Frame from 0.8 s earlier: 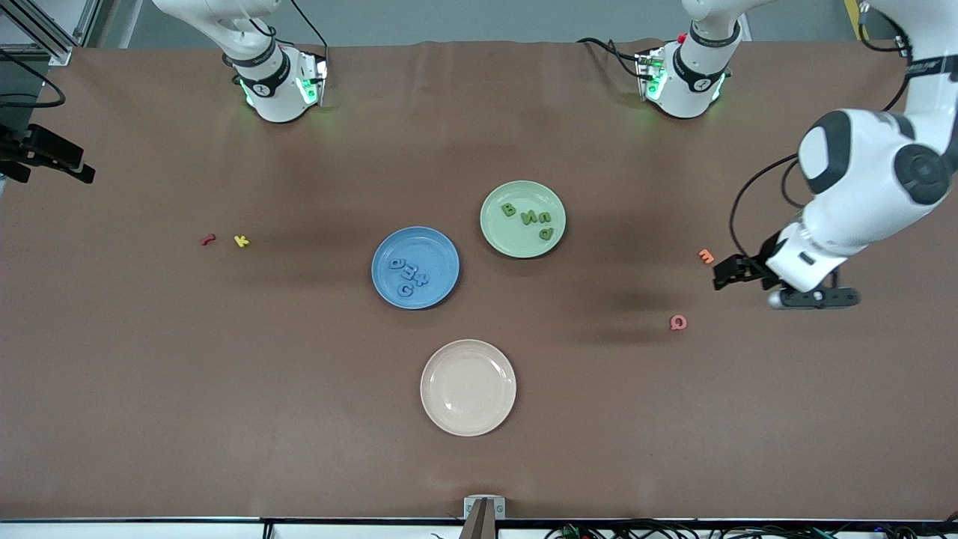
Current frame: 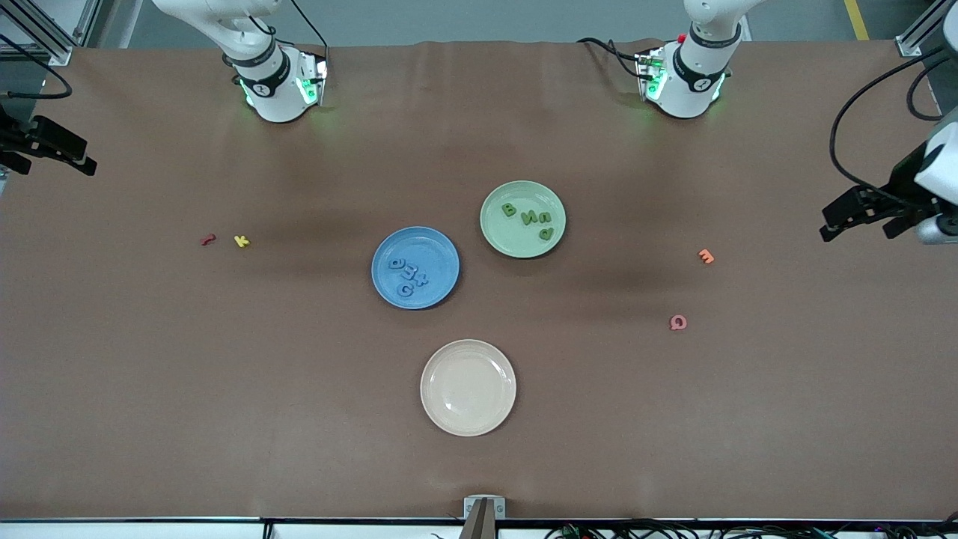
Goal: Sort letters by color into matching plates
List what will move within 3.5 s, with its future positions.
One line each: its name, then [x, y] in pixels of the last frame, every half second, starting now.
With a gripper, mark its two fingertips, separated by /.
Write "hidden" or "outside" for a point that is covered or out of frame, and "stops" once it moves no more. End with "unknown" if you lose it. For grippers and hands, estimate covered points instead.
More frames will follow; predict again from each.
robot's left gripper: [824, 238]/[882, 235] [860, 237]/[924, 234] [856, 244]/[919, 241] [862, 235]/[925, 232] [857, 224]/[919, 221] [856, 215]/[918, 213] [853, 214]/[916, 213] [841, 213]/[906, 214]

